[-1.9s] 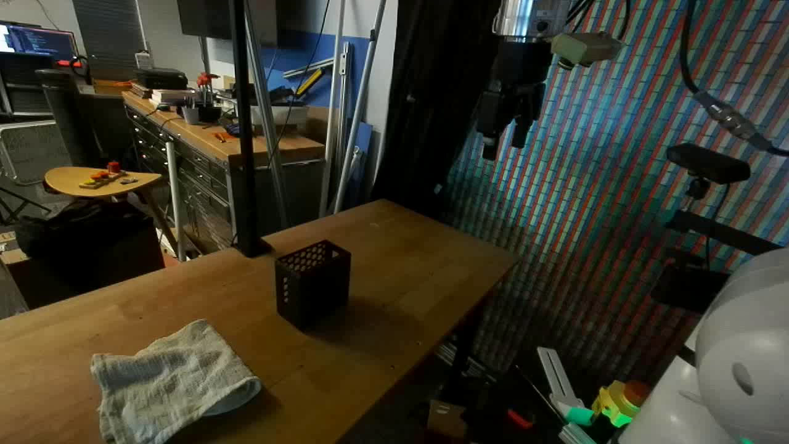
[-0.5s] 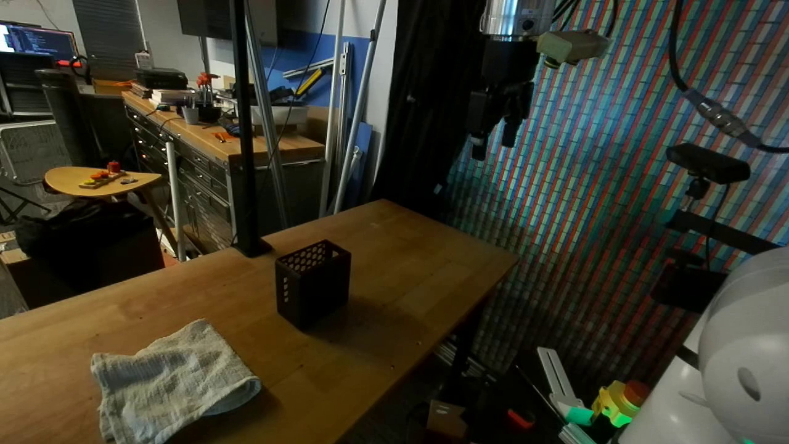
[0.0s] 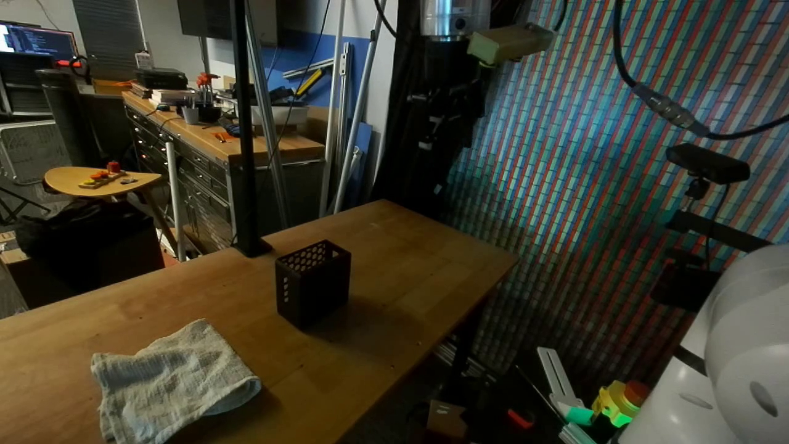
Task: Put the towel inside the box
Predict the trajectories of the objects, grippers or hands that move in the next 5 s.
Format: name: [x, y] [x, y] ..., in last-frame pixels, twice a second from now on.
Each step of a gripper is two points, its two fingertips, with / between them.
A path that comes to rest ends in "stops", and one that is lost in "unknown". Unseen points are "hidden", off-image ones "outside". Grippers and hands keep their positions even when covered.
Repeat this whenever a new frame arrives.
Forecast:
gripper: [466, 146]/[434, 162] [404, 144]/[363, 165] [328, 139]/[276, 157] [249, 161]/[187, 177] [208, 215]/[144, 238] [188, 264]/[123, 294] [172, 306]/[106, 338] [178, 339]/[118, 377] [189, 367]/[136, 410] [181, 377]/[134, 418] [164, 388]/[145, 403]

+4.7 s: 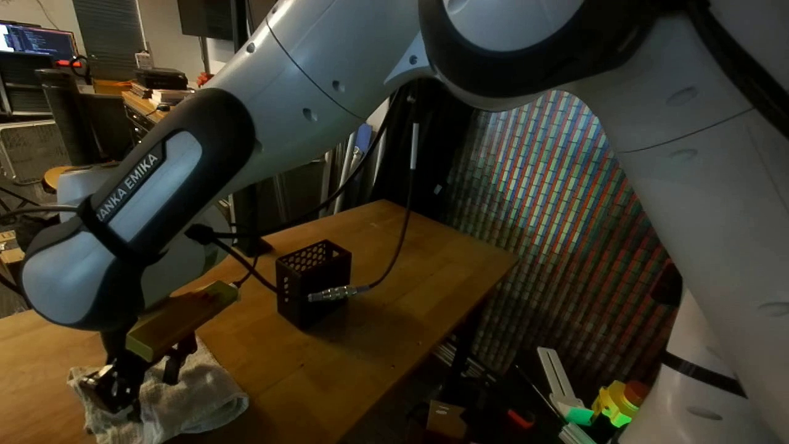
white towel: [162, 395] [176, 376] [219, 330] [300, 244] [337, 205] [329, 205] [320, 206] [307, 225] [307, 241] [310, 254] [310, 260]
gripper: [172, 386]/[138, 416] [168, 380]/[155, 390] [226, 312]/[216, 320] [306, 226]/[299, 231] [341, 194]/[335, 198] [333, 194]/[328, 198] [326, 195]/[320, 198] [312, 211]/[305, 214] [310, 233]/[303, 236] [315, 249]/[308, 252] [310, 264]/[303, 267]

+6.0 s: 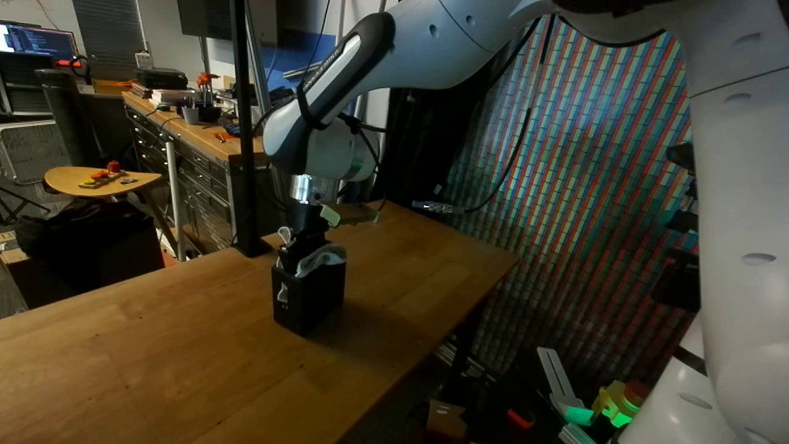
white towel: [308, 271] [317, 263] [325, 258] [322, 264] stops
black perforated box: [308, 289] [317, 279] [325, 273] [322, 282] stops
gripper: [306, 288]/[299, 291] [311, 291]/[305, 293] [326, 267]/[319, 270] [325, 246]/[317, 251] [325, 235]/[323, 236] [325, 216]/[323, 218] [306, 210]/[302, 213] [288, 225]/[284, 228] [300, 226]/[291, 235] [300, 228]/[289, 239] [305, 242]/[297, 251]

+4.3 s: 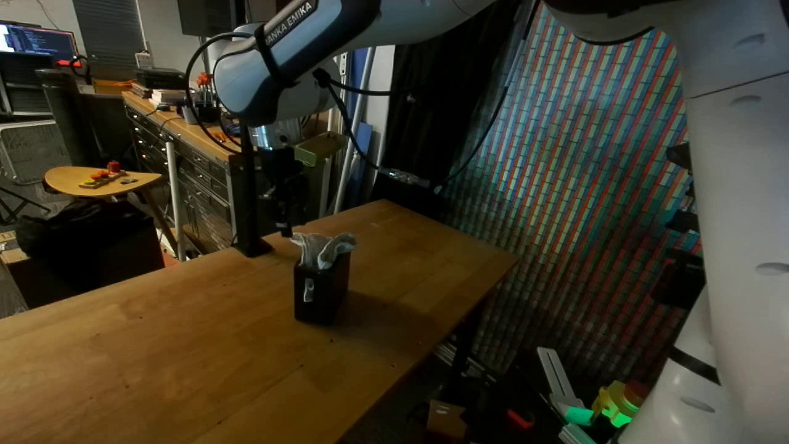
white towel: [322, 263] [322, 263] [324, 264] [332, 266] [340, 268] [343, 269] [344, 270] [343, 278] [340, 288] [336, 303] [332, 315]
black perforated box: [322, 282] [322, 282] [323, 283] [330, 285] [337, 288] [340, 289] [340, 289] [340, 290] [340, 291] [336, 301] [333, 310]
gripper: [302, 224]/[290, 235] [303, 235]/[291, 247] [305, 247]/[304, 249] [309, 246]/[307, 248] [322, 250]/[320, 252] [330, 245]/[328, 247] [347, 243]/[344, 245] [349, 262]/[347, 264] [344, 270]/[341, 272] [333, 308]/[331, 311] [330, 326]/[327, 328]

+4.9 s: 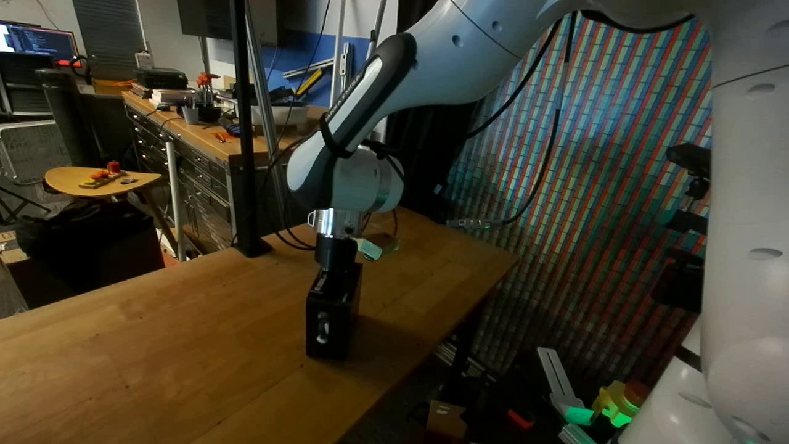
gripper: [329, 326]/[327, 328] [330, 317]/[328, 319] [338, 263]/[326, 272] [334, 249]/[326, 255] [337, 256]/[337, 256] [350, 257]/[350, 257] [347, 267]/[347, 267] [338, 281]/[338, 281] [336, 296]/[336, 296] [332, 314]/[332, 314] [326, 319]/[326, 319]

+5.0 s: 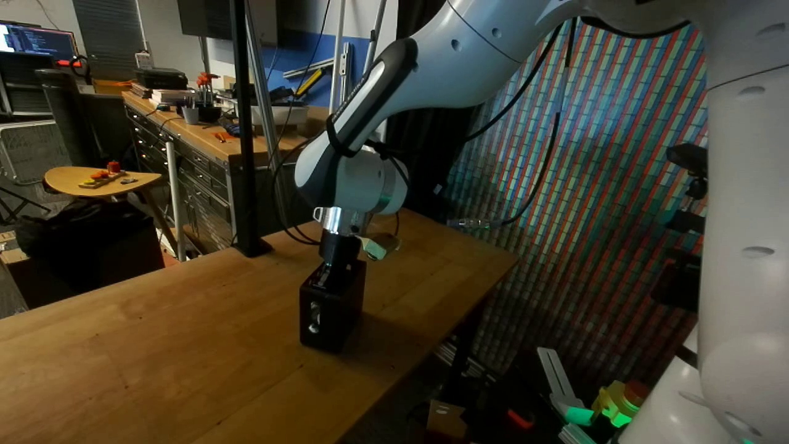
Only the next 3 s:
gripper: [326, 319]/[326, 319] [323, 311]/[323, 311] [318, 270]/[318, 270] [314, 242]/[314, 242] [333, 211]/[333, 211] [370, 196]/[368, 197] [375, 200]/[365, 203]

